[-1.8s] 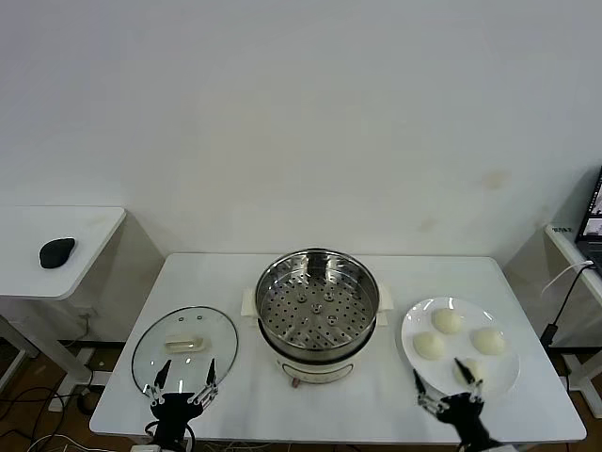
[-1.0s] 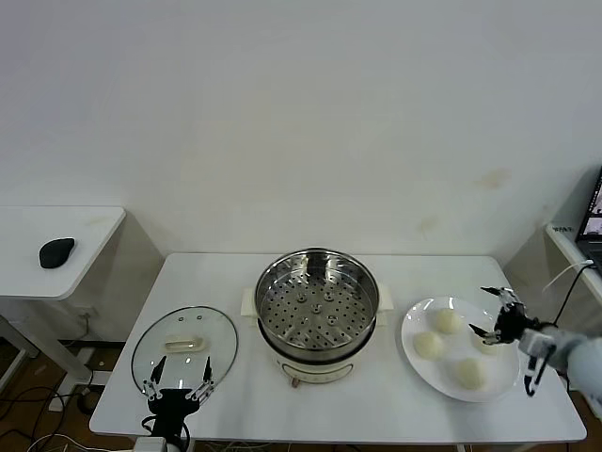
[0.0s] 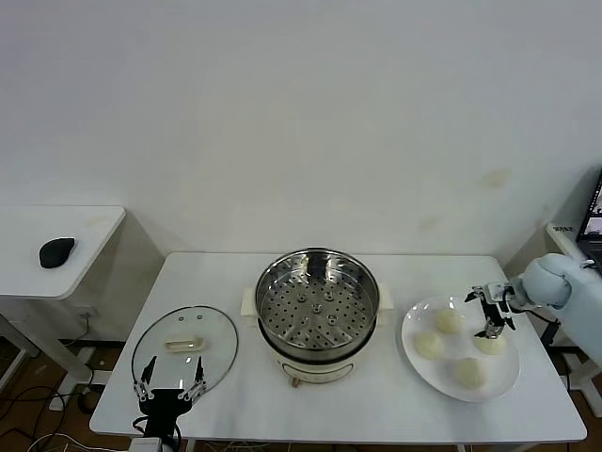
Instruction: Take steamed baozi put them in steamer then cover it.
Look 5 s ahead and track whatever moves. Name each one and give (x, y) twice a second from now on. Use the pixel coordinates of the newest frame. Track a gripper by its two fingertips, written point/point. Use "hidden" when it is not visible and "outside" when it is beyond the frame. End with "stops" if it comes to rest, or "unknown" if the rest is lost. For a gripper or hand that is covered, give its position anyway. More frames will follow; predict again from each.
white baozi: (448, 321) (448, 321) (448, 321) (440, 315) (403, 286) (365, 256) (335, 247) (315, 269) (311, 274) stops
robot's left gripper: (156, 359)/(200, 359) (151, 358)/(195, 359) (150, 356)/(195, 357) (150, 356)/(195, 356) (152, 351)/(197, 352) (148, 345)/(194, 346) (137, 346)/(183, 346) (132, 344)/(179, 344) (132, 343)/(178, 342) (134, 337)/(181, 337) (136, 334)/(183, 335)
robot's right gripper: (468, 307)/(476, 339) (451, 307)/(459, 337) (448, 312)/(454, 336) (452, 307)/(458, 329) (444, 255)/(449, 278) (371, 221)/(379, 245) (312, 254)/(329, 273) (304, 269)/(325, 281) (300, 268)/(329, 282) (331, 238)/(355, 267) (411, 256)/(426, 292)

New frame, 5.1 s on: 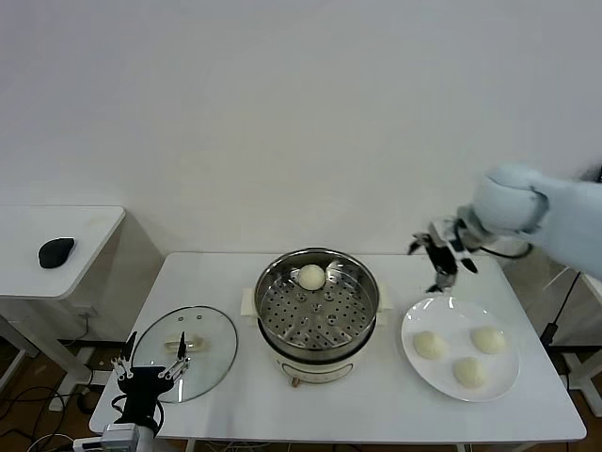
white baozi: (429, 345) (429, 345) (429, 345) (429, 345) (432, 341) (428, 307) (388, 255) (312, 274) (287, 294) (286, 296) (285, 299)
robot's left gripper: (136, 334)/(183, 335) (135, 337)/(182, 337) (129, 339)/(176, 339) (129, 339)/(176, 339) (129, 339)/(176, 338) (133, 335)/(180, 335) (133, 329)/(180, 330) (128, 327)/(175, 326) (123, 328)/(170, 327) stops
robot's right gripper: (423, 266)/(438, 302) (443, 306)/(456, 342) (436, 324)/(448, 358) (428, 333)/(439, 365) (430, 336)/(437, 358) (434, 303)/(440, 324) (378, 246)/(382, 270) (311, 267)/(314, 291) (290, 286)/(292, 309) (286, 291)/(286, 314) (293, 276)/(295, 311)

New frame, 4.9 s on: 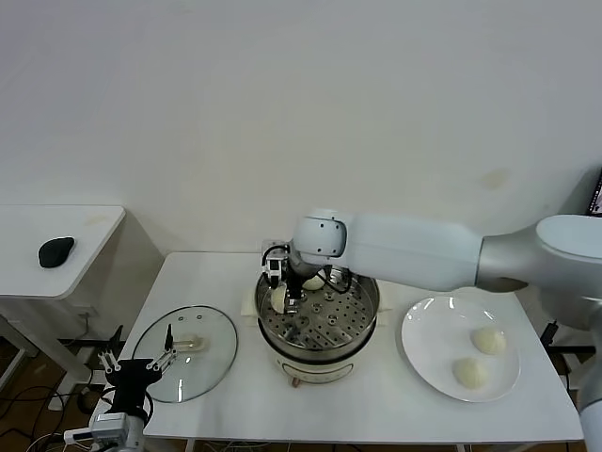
white baozi: (470, 373) (470, 373) (470, 373) (470, 373) (470, 373) (471, 373) (470, 357) (452, 307) (402, 263) (365, 287) (329, 311)
robot's left gripper: (122, 328)/(170, 327) (126, 326)/(174, 326) (121, 327)/(170, 326) (115, 333)/(163, 331) (110, 335)/(160, 333) (110, 334)/(159, 332) (111, 333)/(160, 331) (113, 330)/(163, 329) (108, 330)/(158, 328) (102, 332)/(153, 329) (97, 333)/(148, 329)
robot's right gripper: (288, 281)/(289, 314) (342, 263)/(351, 300) (429, 290)/(443, 328) (472, 332)/(487, 371) (472, 356)/(487, 393) (467, 362)/(479, 394) (469, 353)/(477, 378) (454, 292)/(460, 317) (385, 252)/(393, 277) (327, 290)/(345, 312) (307, 313)/(331, 327)

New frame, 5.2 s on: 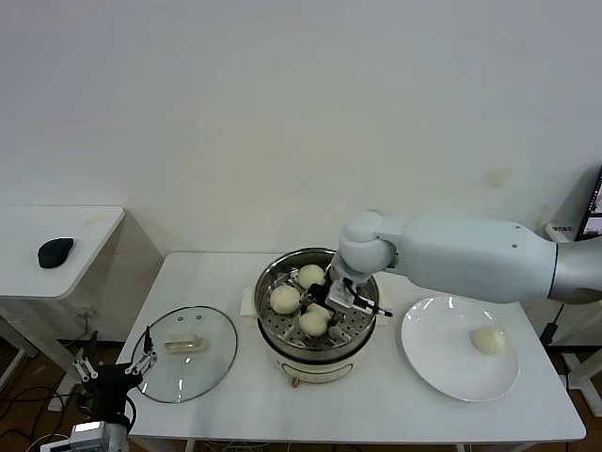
white baozi: (489, 341) (489, 341) (489, 341) (489, 341) (489, 341) (489, 341) (489, 340) (489, 338) (459, 296) (420, 262) (359, 267)
robot's left gripper: (96, 333)/(147, 328) (97, 332)/(148, 328) (98, 326)/(149, 323) (106, 319)/(157, 318) (110, 323)/(160, 321) (107, 324)/(158, 322) (105, 324)/(155, 322) stops
robot's right gripper: (305, 318)/(329, 331) (301, 316)/(336, 332) (338, 267)/(364, 296) (429, 270)/(443, 307) (488, 308)/(501, 344) (497, 326)/(509, 361) (492, 326)/(502, 360) (489, 330)/(496, 354) (480, 301)/(485, 325) (423, 248)/(426, 274) (361, 258)/(362, 285)

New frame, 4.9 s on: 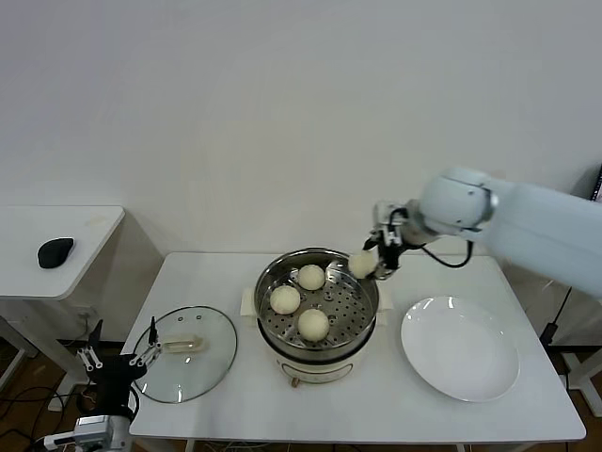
white baozi: (363, 264) (345, 282) (343, 292) (342, 298) stops
robot's left gripper: (103, 322)/(154, 319) (98, 323)/(149, 319) (97, 322)/(149, 318) (96, 321)/(148, 318) (103, 321)/(153, 318) (119, 327)/(167, 326) (126, 335)/(166, 349) (153, 345)/(169, 367) (175, 331)/(182, 353) (178, 316)/(182, 338) (179, 312)/(182, 329)
robot's right gripper: (369, 254)/(371, 281) (350, 273)/(351, 299) (347, 287)/(347, 312) (345, 279)/(345, 313) (350, 246)/(341, 283) (362, 212)/(333, 243) (519, 281)/(475, 289) (595, 331)/(544, 329) outside/(557, 353) outside/(558, 363) outside/(556, 364)

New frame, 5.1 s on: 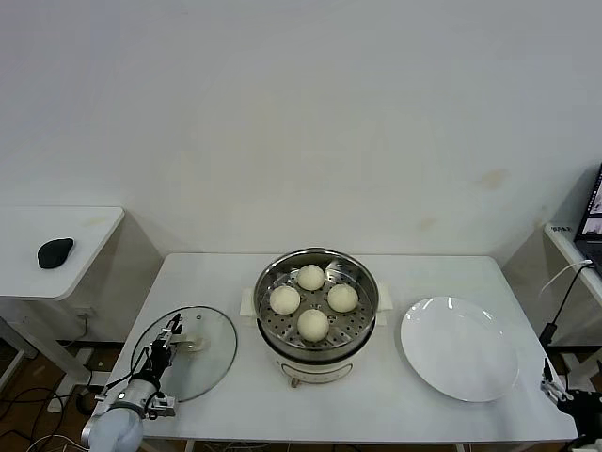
glass lid with cream handle: (184, 354) (169, 342) (150, 312) (196, 299) (258, 291) (290, 290) (302, 294) (315, 298) stops
robot's left gripper: (180, 314)/(183, 328) (174, 312)/(174, 314) (143, 285)/(144, 287) (171, 257)/(173, 260) (245, 245)/(246, 248) (296, 248)/(297, 251) (314, 255)/(314, 258) (317, 260)/(317, 263) (320, 255)/(320, 265) (307, 255)/(311, 282) (257, 272)/(281, 302)
robot's right gripper: outside/(555, 364) (598, 365)/(546, 361) (589, 360)/(538, 359) (572, 365)/(522, 363) (544, 362)/(498, 361) (531, 366)/(486, 366) (525, 367)/(481, 368) (519, 367)/(476, 368) (515, 368)/(473, 369) stops

